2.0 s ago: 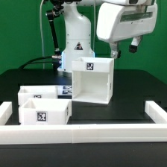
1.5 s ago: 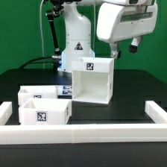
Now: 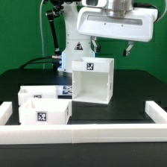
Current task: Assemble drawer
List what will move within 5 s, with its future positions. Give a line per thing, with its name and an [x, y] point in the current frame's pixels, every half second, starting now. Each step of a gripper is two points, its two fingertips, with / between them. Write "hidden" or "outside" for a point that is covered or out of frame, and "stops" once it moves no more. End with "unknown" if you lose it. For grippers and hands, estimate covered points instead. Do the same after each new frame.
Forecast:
white drawer housing: [93, 80] [93, 80] [93, 80] [93, 80] [92, 80] [93, 81] [98, 85] [103, 88] [110, 93] [116, 98] [117, 97]
gripper: [100, 52]/[123, 55] [99, 56]/[121, 58] [101, 61]/[122, 62] [102, 64]/[120, 65] [110, 65]/[112, 65] [110, 65]/[112, 65] [119, 69]/[120, 69] [123, 70]/[125, 70] [132, 74]/[134, 74] [140, 78]/[142, 78] [141, 78]/[143, 78]

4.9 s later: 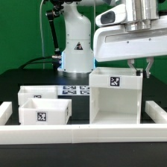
white drawer housing: [116, 97] [121, 97] [125, 97] [127, 98] [140, 101] [142, 102] stops
gripper: [141, 78]/[143, 78] [142, 79]/[144, 79] [141, 78]/[143, 78] [137, 79]/[138, 79] [144, 83]/[144, 83] [146, 85]/[148, 85] [141, 83]/[153, 85] [135, 68]/[156, 66] [132, 71]/[159, 68] [123, 72]/[155, 67] [95, 70]/[125, 65]

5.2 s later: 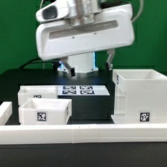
white drawer with knob: [45, 113] [45, 113] [45, 113] [45, 113] [45, 113] [45, 113] [45, 113] [43, 113] [43, 113] [45, 114] [50, 114]
gripper: [78, 74]/[107, 70] [74, 77]/[103, 72] [64, 86]/[92, 85] [62, 89]/[90, 87] [49, 105]/[76, 104] [50, 115]/[76, 114] [53, 115]/[74, 115] [62, 115]/[65, 115] [63, 115]/[64, 115] [62, 113]/[64, 112] [65, 112]/[67, 112]

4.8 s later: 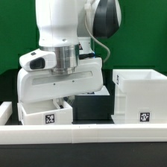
white drawer with knob: [45, 114] [57, 114] [66, 114] [75, 114] [85, 114] [95, 114] [96, 114] [98, 115] [99, 116] [102, 117] [103, 118]
gripper: [62, 113]/[64, 113] [67, 113]/[69, 112] [66, 111]/[67, 111] [67, 111]/[68, 110] [75, 111]/[74, 111] [83, 112]/[83, 111] [86, 112]/[86, 111] [87, 113]/[87, 112] [88, 113]/[88, 112] [91, 113]/[91, 112] [91, 114]/[91, 114]

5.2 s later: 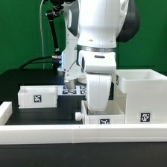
white drawer with knob: [103, 118] [100, 118] [99, 118] [100, 117] [102, 117] [105, 117] [107, 117] stops
gripper: [91, 114]/[91, 114] [87, 115]/[87, 114] [88, 114]/[88, 114] [89, 114]/[89, 114] [91, 114]/[91, 114] [95, 114]/[95, 114] [97, 114]/[97, 114] [99, 114]/[97, 107] [90, 105]/[87, 96] [81, 112]/[77, 101] [69, 121]/[67, 108]

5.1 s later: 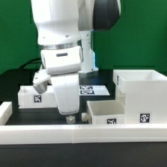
white drawer with knob: [109, 117] [117, 117] [121, 117] [136, 116] stops
gripper: [71, 121]/[69, 109] [94, 122]/[89, 110] [99, 123]/[94, 111] [111, 123]/[105, 110] [105, 123]/[100, 110] [64, 109]/[66, 99] [52, 95]/[56, 88] [48, 96]/[60, 88] [42, 89]/[62, 85] [41, 89]/[65, 85] [42, 87]/[65, 85]

